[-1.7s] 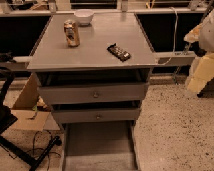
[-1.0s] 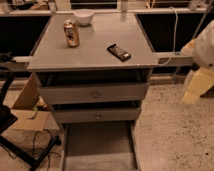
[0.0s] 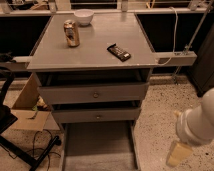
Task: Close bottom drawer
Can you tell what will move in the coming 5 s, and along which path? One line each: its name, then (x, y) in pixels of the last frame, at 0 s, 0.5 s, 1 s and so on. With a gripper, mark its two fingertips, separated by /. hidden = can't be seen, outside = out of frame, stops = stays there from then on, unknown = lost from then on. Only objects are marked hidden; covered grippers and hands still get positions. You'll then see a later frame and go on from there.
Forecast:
white robot gripper with yellow fingers: (175, 113)/(170, 165) (172, 125)/(168, 167) (170, 137)/(167, 169) (168, 146)/(166, 170) outside outside outside outside outside outside outside

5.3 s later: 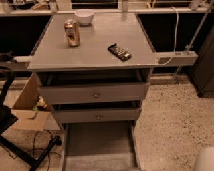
gray wooden drawer with round knob: (100, 147) (100, 147) (100, 146) (99, 146) (99, 145) (99, 144) (99, 143) (99, 141) (99, 139) (99, 137) (99, 135)
white robot gripper with yellow fingers: outside outside outside (125, 170)/(125, 170) (123, 169)/(123, 170) (121, 167)/(121, 169) (119, 164)/(119, 166) (120, 157)/(120, 159) (120, 152)/(120, 154) (120, 147)/(120, 149) (120, 143)/(120, 144)

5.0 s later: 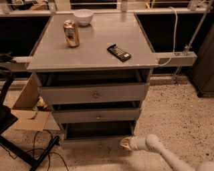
gray wooden drawer with round knob: (99, 135) (99, 134) (99, 133) (99, 132) (99, 131) (99, 130) stops
white robot gripper with yellow fingers: (120, 143)/(120, 144) (120, 140)/(120, 141) (120, 137)/(120, 138) (120, 134)/(120, 136) (120, 133)/(120, 135) (121, 129)/(119, 143) (125, 123)/(120, 147) (123, 126)/(120, 143) (124, 130)/(122, 137) (127, 132)/(127, 133) (138, 132)/(138, 134)

